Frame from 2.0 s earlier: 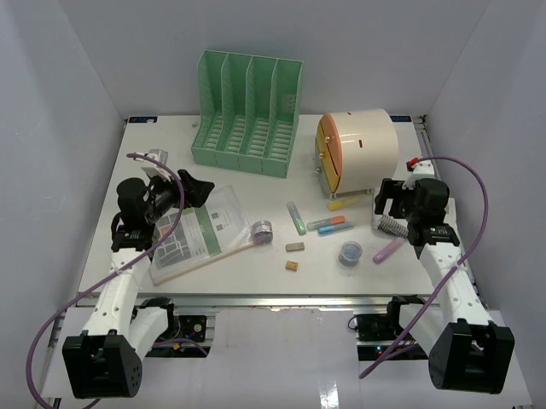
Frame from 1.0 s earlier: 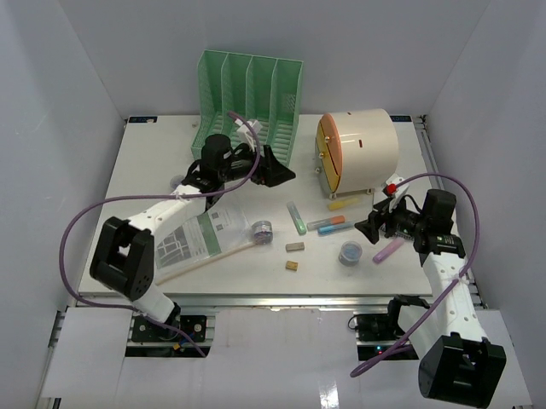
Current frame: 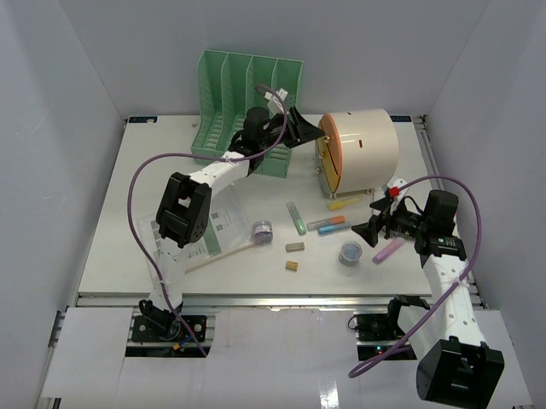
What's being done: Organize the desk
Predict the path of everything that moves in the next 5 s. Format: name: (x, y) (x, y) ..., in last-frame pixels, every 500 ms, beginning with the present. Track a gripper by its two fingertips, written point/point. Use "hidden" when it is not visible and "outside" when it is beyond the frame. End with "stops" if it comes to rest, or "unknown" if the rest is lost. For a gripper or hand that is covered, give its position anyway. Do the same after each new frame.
orange drawer: (343, 143) (343, 143) (343, 143) (343, 143) (336, 147) (325, 151) stops
robot's left gripper: (317, 136)/(324, 133) (325, 136)/(330, 133) (327, 138)/(331, 135) (328, 139)/(331, 137) (319, 145)/(323, 144) (301, 150)/(304, 148) (292, 153)/(306, 149) (230, 161)/(253, 168) (207, 188)/(233, 199) (207, 189)/(233, 200) (215, 191)/(239, 204)
robot's right gripper: (352, 226)/(369, 205) (352, 226)/(370, 205) (353, 225)/(370, 204) (353, 225)/(371, 204) (353, 225)/(371, 204) (354, 225)/(372, 204) (353, 229)/(370, 208) (349, 239)/(349, 224) (351, 223)/(350, 212) (347, 231)/(345, 221) (345, 228)/(344, 224)

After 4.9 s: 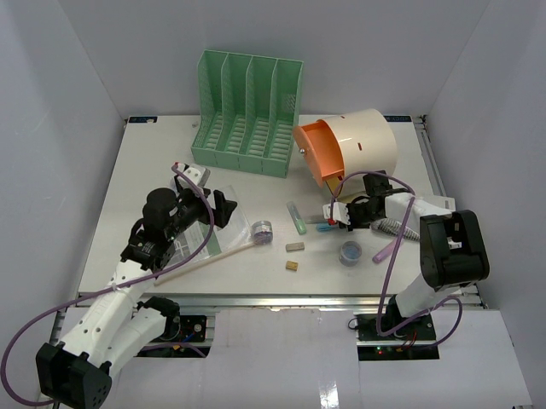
blue highlighter: (334, 226) (335, 223) (331, 166) (327, 135) (322, 156) stops
green highlighter: (296, 218) (296, 218) (296, 218) (296, 218) (296, 218) (296, 218) (294, 219) (290, 221) (281, 202) (301, 159) (323, 140)
robot's left gripper: (211, 191)/(236, 202) (230, 194)/(250, 206) (254, 206)/(273, 206) (269, 200)/(290, 195) (281, 208)/(303, 202) (288, 214)/(305, 209) (288, 215)/(301, 212) (284, 217)/(291, 215) (278, 202)/(286, 200) (296, 137)/(304, 135) (318, 131)/(325, 129)
robot's right gripper: (344, 226)/(344, 223) (346, 225)/(345, 222) (335, 161)/(338, 157) (328, 143)/(332, 141) (320, 148)/(340, 139) (348, 199)/(366, 180) (354, 202)/(371, 183) (355, 202)/(372, 183) (357, 202)/(374, 183) (358, 202)/(376, 183) (361, 201)/(379, 182)

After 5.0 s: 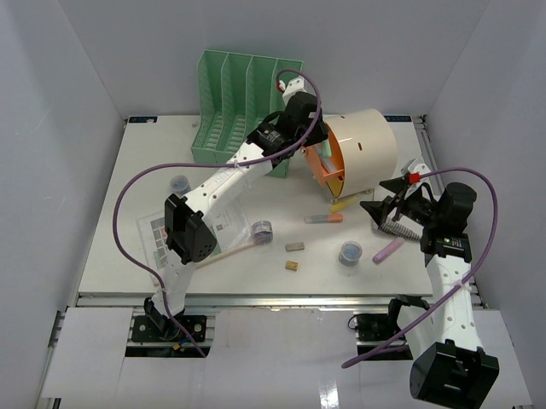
green highlighter: (323, 140) (331, 149) (335, 153) (335, 153) (334, 152) (332, 150) stops
orange highlighter: (323, 219) (323, 219) (323, 219) (323, 219) (323, 219) (324, 220) (327, 228) (323, 177) (320, 124) (322, 136) (320, 138)
robot's left gripper: (318, 131)/(326, 128) (308, 126)/(328, 118) (245, 152)/(273, 157) (207, 197)/(234, 209) stops
robot's right gripper: (361, 201)/(380, 182) (361, 203)/(379, 184) (347, 232)/(350, 206) (326, 237)/(322, 219) (323, 229)/(320, 212) (319, 225)/(317, 215) (321, 238)/(319, 232) (300, 173)/(301, 165) (316, 123)/(322, 120) (307, 133)/(332, 116) (343, 230)/(338, 202)

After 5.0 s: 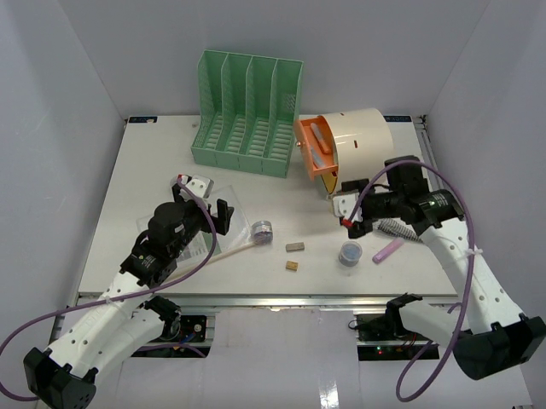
pink highlighter: (388, 250) hidden hidden hidden hidden (340, 169) (328, 146) (319, 147) stops
robot's left gripper: (204, 196)/(232, 207) (206, 196)/(233, 208) (206, 196)/(233, 208) (206, 196)/(233, 208) (207, 197)/(234, 208) (215, 199)/(241, 214) (226, 202)/(248, 220) (268, 217)/(283, 235) (316, 224)/(328, 243) (330, 213)/(341, 233) (326, 201)/(339, 216)
robot's right gripper: (340, 223)/(336, 194) (377, 268)/(364, 245) (388, 271)/(376, 250) (388, 265)/(382, 254) (378, 255)/(375, 248) (342, 175)/(345, 168) (317, 129)/(322, 126) (318, 124)/(336, 116) (369, 167)/(392, 150) (380, 201)/(395, 188) (378, 203)/(392, 189)

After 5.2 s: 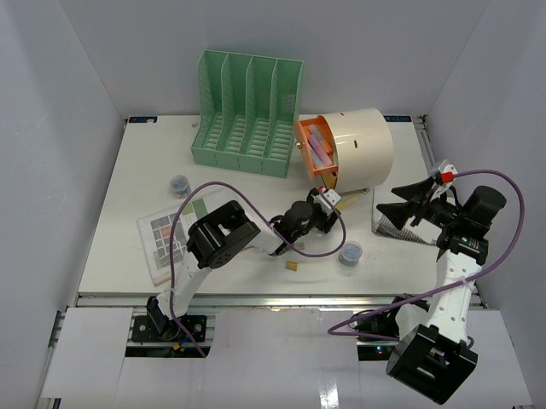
yellow highlighter: (346, 204) (346, 204) (340, 208) (327, 215) (319, 203) (317, 151) hidden hidden hidden (336, 147) (336, 147)
robot's left gripper: (327, 200)/(340, 214) (332, 202)/(343, 213) (335, 206)/(340, 211) (314, 225)/(319, 231) (305, 208)/(311, 215) (302, 141)/(310, 143) (308, 141)/(317, 140) (311, 142)/(320, 141) (312, 140)/(333, 137) (315, 137)/(320, 138) (262, 144)/(262, 144)
robot's right gripper: (378, 204)/(392, 189) (378, 203)/(392, 189) (379, 203)/(393, 189) (378, 205)/(391, 189) (377, 207)/(390, 191) (377, 207)/(390, 191) (377, 207)/(390, 191) (377, 207)/(390, 191) (377, 207)/(390, 191) (377, 207)/(390, 191) (399, 176)/(412, 173)

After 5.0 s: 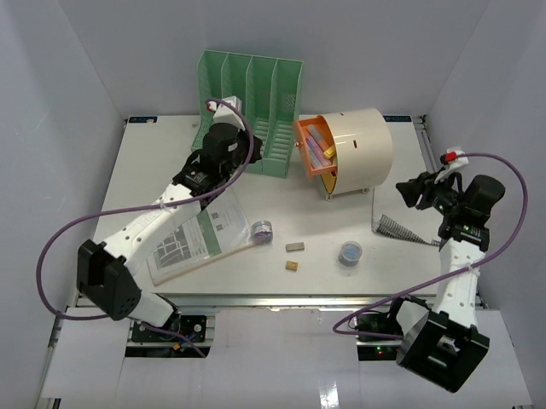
orange drawer: (318, 147) (318, 147) (319, 147) (328, 144) (343, 142) (343, 142) (343, 142) (343, 142) (342, 143) (339, 147) (335, 150)
yellow drawer: (338, 157) (338, 157) (338, 157) (338, 157) (343, 154) (343, 154) (343, 154) (343, 154) (341, 155) (332, 161) (316, 166)
robot's left gripper: (262, 142)/(262, 142) (282, 156)/(283, 156) (297, 149)/(301, 149) (308, 143)/(313, 142) (324, 143)/(332, 141) (306, 147)/(323, 150) (311, 159)/(322, 167) (317, 153)/(327, 163) (321, 154)/(325, 158) (317, 158)/(320, 162) (295, 169)/(299, 174)
robot's right gripper: (397, 182)/(409, 178) (394, 128)/(414, 128) (369, 123)/(391, 121) (370, 123)/(388, 122) (374, 124)/(393, 122) (379, 130)/(406, 118) (355, 214)/(369, 191) (353, 227)/(363, 199) stops

